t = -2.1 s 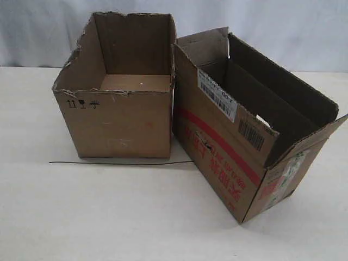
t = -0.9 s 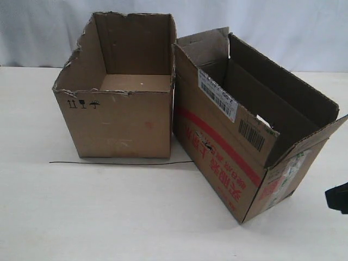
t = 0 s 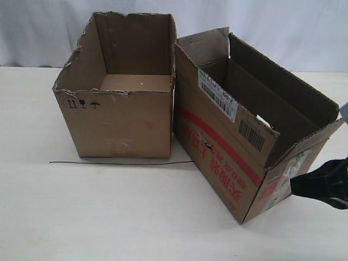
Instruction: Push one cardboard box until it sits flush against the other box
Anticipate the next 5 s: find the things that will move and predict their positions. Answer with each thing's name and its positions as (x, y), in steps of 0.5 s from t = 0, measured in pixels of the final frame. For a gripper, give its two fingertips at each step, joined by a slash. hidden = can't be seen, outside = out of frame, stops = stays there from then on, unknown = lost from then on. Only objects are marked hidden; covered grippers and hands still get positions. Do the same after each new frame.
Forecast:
narrow cardboard box with red print: (250, 125) (250, 125) (251, 124) (247, 117) (243, 110) (239, 103) (238, 97) (236, 93) (234, 91) (233, 88) (231, 84)
robot's right gripper: (298, 185)/(300, 184) (282, 174)/(285, 174) (279, 166)/(281, 166) (271, 164)/(273, 164) (262, 156)/(264, 156) (259, 135)/(261, 135) (258, 121)/(260, 121) (249, 131)/(251, 131) (247, 125)/(249, 125) (251, 117)/(253, 117) (247, 118)/(249, 119)

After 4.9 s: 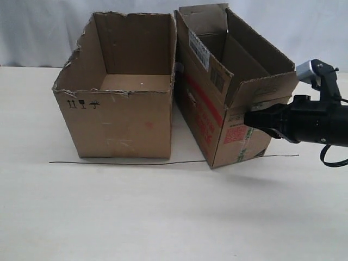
robot's right gripper: (247, 118)/(249, 119) (258, 79)/(260, 79) (335, 53)/(338, 54) (316, 94)/(319, 95) (302, 94)/(304, 94) (302, 102)/(304, 101) (322, 104)/(325, 103) outside (345, 111)/(347, 111) (303, 120)/(305, 119) (293, 110)/(296, 109)

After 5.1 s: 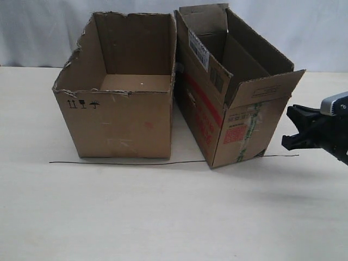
narrow cardboard box with red print: (231, 84) (228, 85) (224, 86) (223, 86) (223, 86) (223, 86) (217, 86) (210, 85) (206, 84) stops
wide cardboard box with torn edges: (121, 87) (121, 87) (123, 87) (123, 87) (123, 87) (123, 87) (121, 87) (117, 87) (114, 87) stops
robot's right gripper: (293, 109)/(295, 108) (280, 110)/(282, 109) (268, 118)/(270, 118) (265, 121)/(267, 120) (274, 98)/(276, 98) (267, 103)/(268, 103) (243, 110)/(244, 111) (227, 104)/(228, 105) (275, 105)/(277, 105) (223, 168)/(225, 167) (200, 139)/(203, 139)

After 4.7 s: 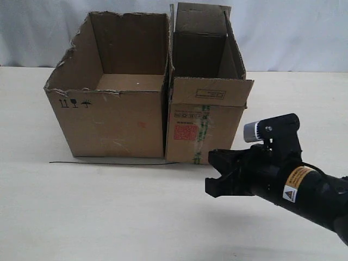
robot's right gripper: (212, 156)/(214, 155) (192, 135)/(194, 134) (187, 126)/(189, 125) (191, 116)/(194, 115) (191, 113)/(193, 112) (192, 119)/(194, 119) (203, 130)/(206, 129) (245, 185)/(248, 183) (304, 157)/(307, 155) outside outside

